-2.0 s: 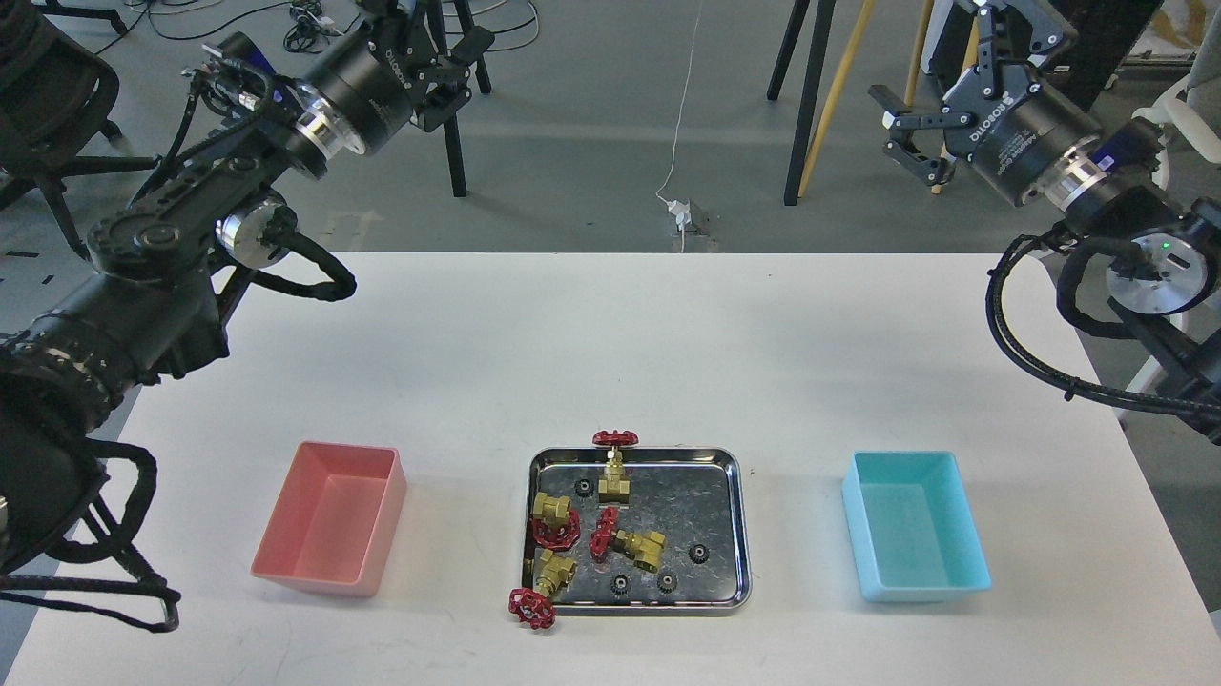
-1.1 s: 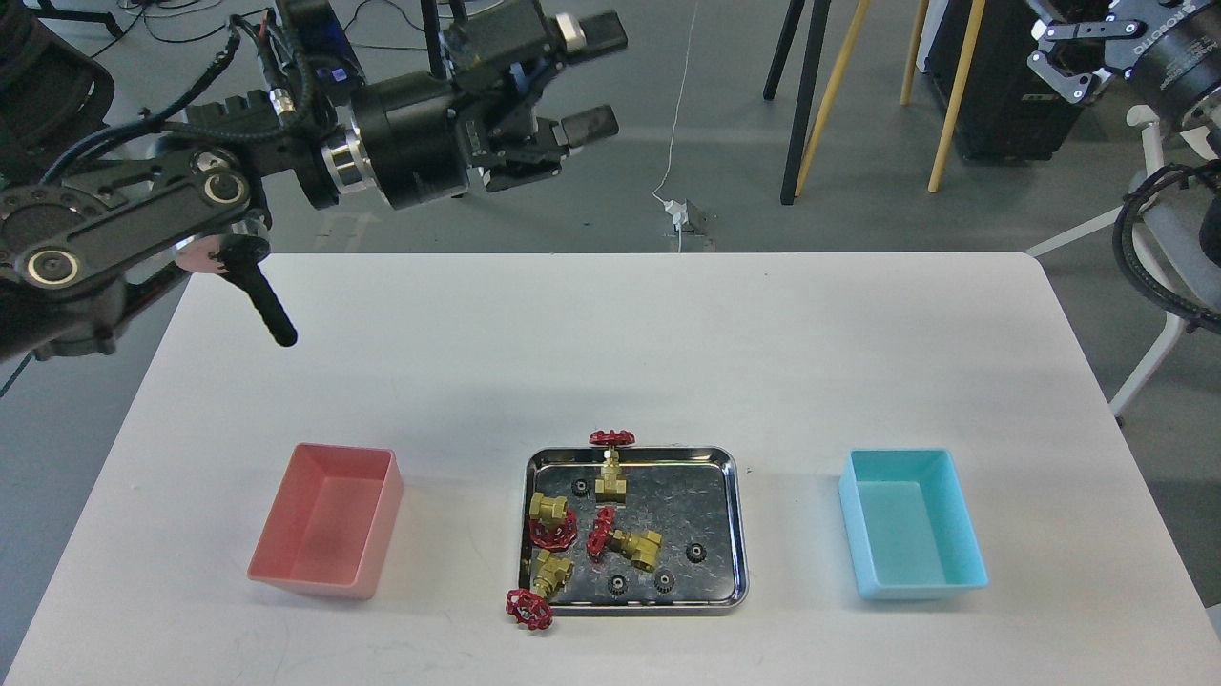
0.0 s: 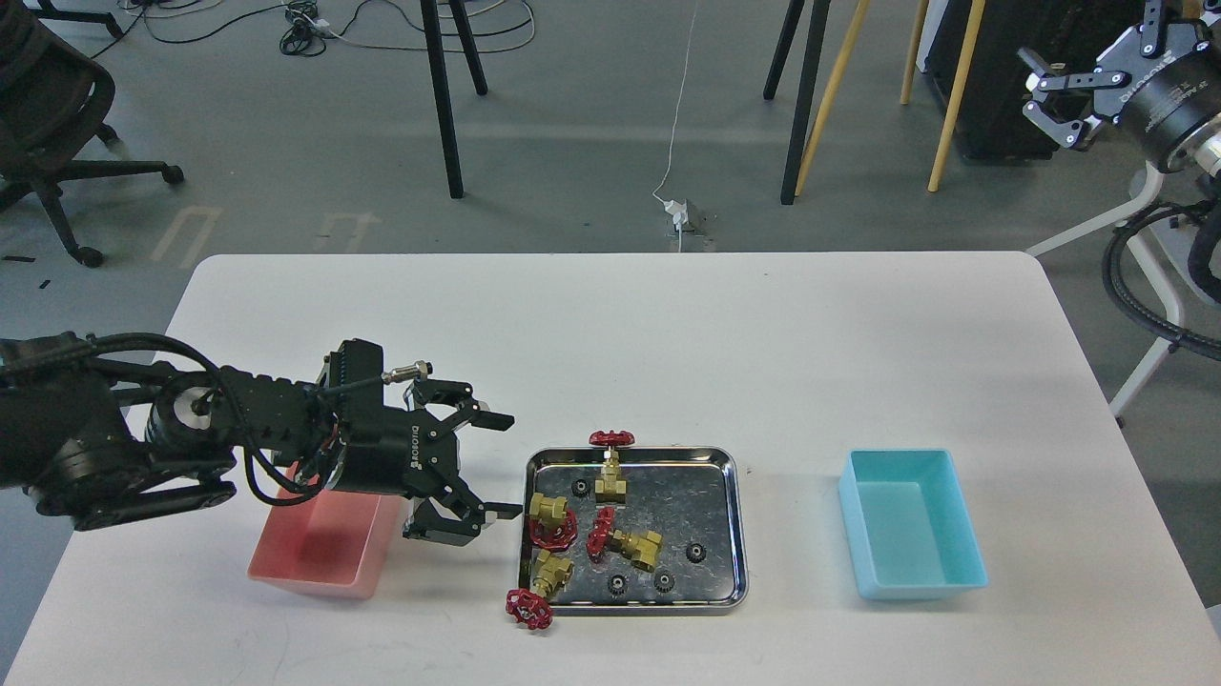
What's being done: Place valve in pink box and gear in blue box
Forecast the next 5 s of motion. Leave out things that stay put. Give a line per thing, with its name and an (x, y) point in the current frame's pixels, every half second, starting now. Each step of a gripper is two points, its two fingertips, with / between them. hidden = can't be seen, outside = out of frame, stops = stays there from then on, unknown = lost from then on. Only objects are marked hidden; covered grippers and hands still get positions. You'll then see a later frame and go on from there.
brass valve with red handwheel: (551, 520) (551, 520) (551, 520) (551, 520) (551, 520) (551, 520) (551, 520) (553, 518) (559, 516) (563, 477) (474, 466)
robot's left gripper: (518, 502)/(506, 422) (528, 532)/(519, 453) (534, 545)/(526, 469) (532, 557)/(525, 483) (563, 550)/(556, 483) (576, 538)/(571, 483) (571, 530)/(567, 493) (567, 515)/(565, 492) (572, 511)/(570, 495) (575, 474)/(573, 460) (529, 389)/(526, 376)
robot's right gripper: outside/(1023, 44) outside/(1027, 46) outside/(1027, 61) outside/(1034, 77) outside/(1035, 81) (1123, 0)/(1036, 88) (1117, 10)/(1032, 97) (1117, 15)/(1032, 102) (1118, 19)/(1034, 105) (1127, 8)/(1038, 94) outside

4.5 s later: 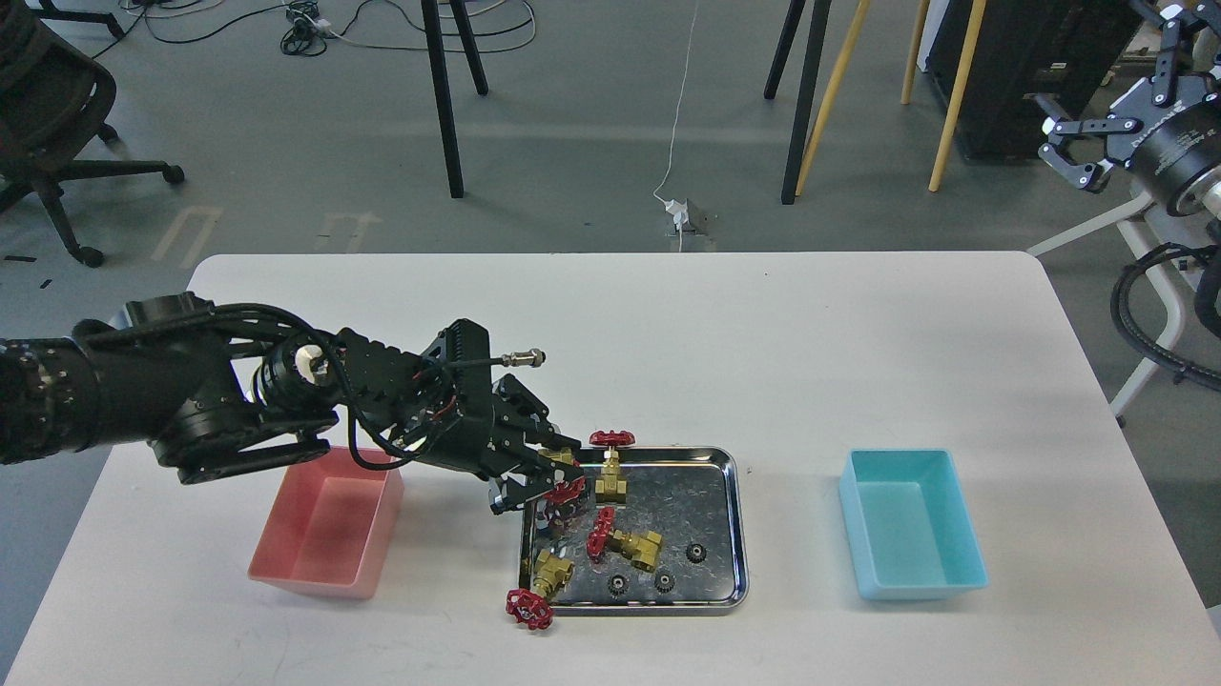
brass valve with red handwheel: (563, 476) (471, 466) (380, 455) (330, 467) (338, 482) (349, 500) (334, 522) stops
robot's left gripper: (575, 472)/(572, 458) (526, 389)/(522, 376) (376, 419)/(370, 406) (331, 453)/(325, 441) (341, 464)/(334, 452) (360, 493)/(350, 470) (369, 487)/(352, 449) (482, 64)/(464, 83) outside outside outside
robot's right gripper: (1128, 6)/(1039, 91) outside outside outside outside outside outside (867, 48)/(858, 134) (740, 383)/(802, 374) (704, 552)/(731, 517) (703, 560)/(727, 527)

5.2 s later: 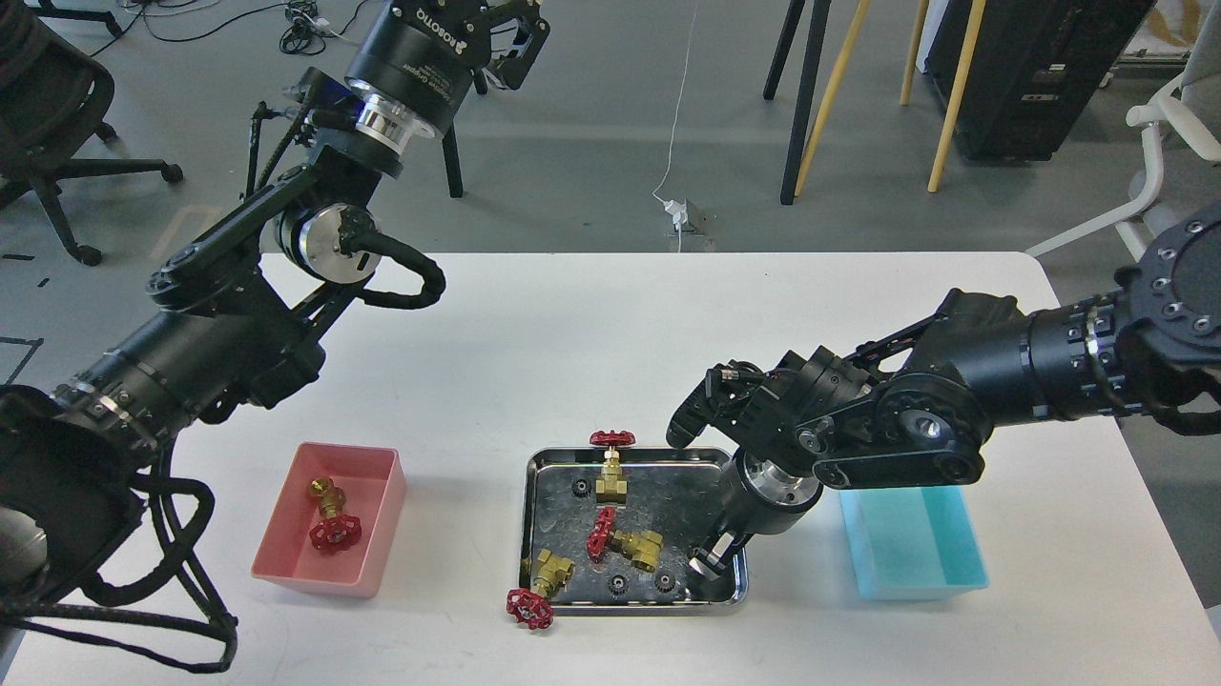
robot's left gripper: outside outside outside outside outside outside/(548, 2) outside/(546, 9) outside/(543, 14) stops
robot's right gripper: (700, 566)/(724, 533) (694, 569)/(718, 538) (690, 562)/(713, 532) (692, 559)/(715, 531) (691, 559)/(714, 530) (690, 552)/(712, 524) (685, 560)/(708, 532) (689, 568)/(712, 541) stops

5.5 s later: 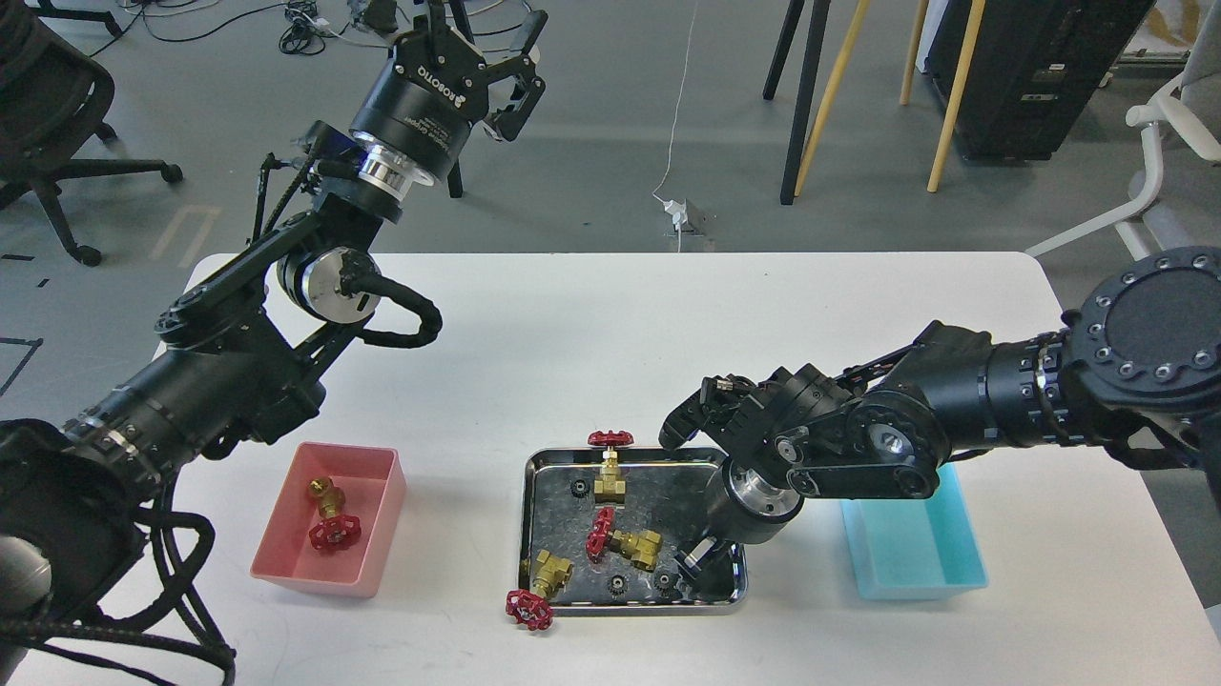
robot's left gripper: outside/(543, 32) outside/(544, 33) outside/(544, 37) outside/(544, 41) outside/(543, 46) outside/(543, 46) outside/(542, 48) outside/(542, 48) outside/(542, 54) outside/(550, 58) outside/(566, 61)
robot's right gripper: (687, 568)/(704, 551) (690, 554)/(707, 538) (686, 553)/(705, 536) (677, 552)/(699, 535) (676, 550)/(698, 533) (676, 547)/(698, 530) (678, 543)/(699, 527) (680, 539)/(693, 530) (681, 537)/(689, 531) (659, 507)/(667, 501) (808, 461)/(816, 456)

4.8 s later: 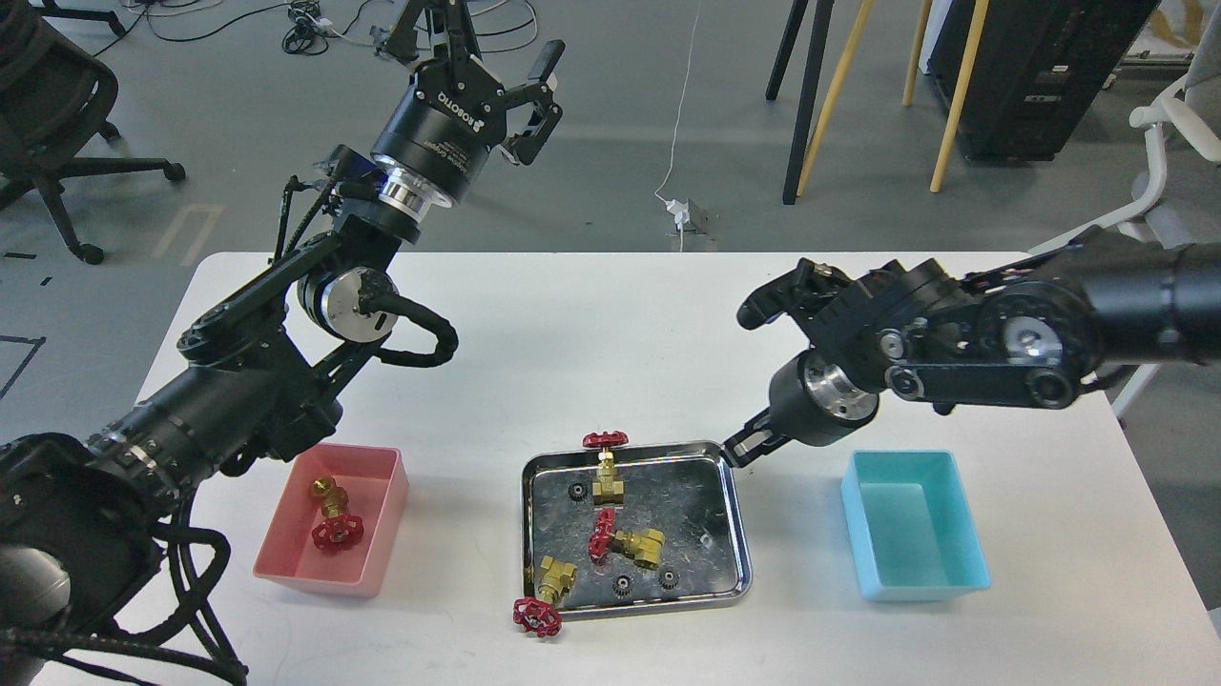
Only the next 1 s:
small black gear: (733, 454) (892, 482) (911, 491)
robot's left gripper: outside/(559, 60) outside/(578, 67) (507, 6)/(574, 80)
robot's right gripper: (713, 462)/(721, 457) (907, 483)/(922, 475) (874, 479)/(934, 457)

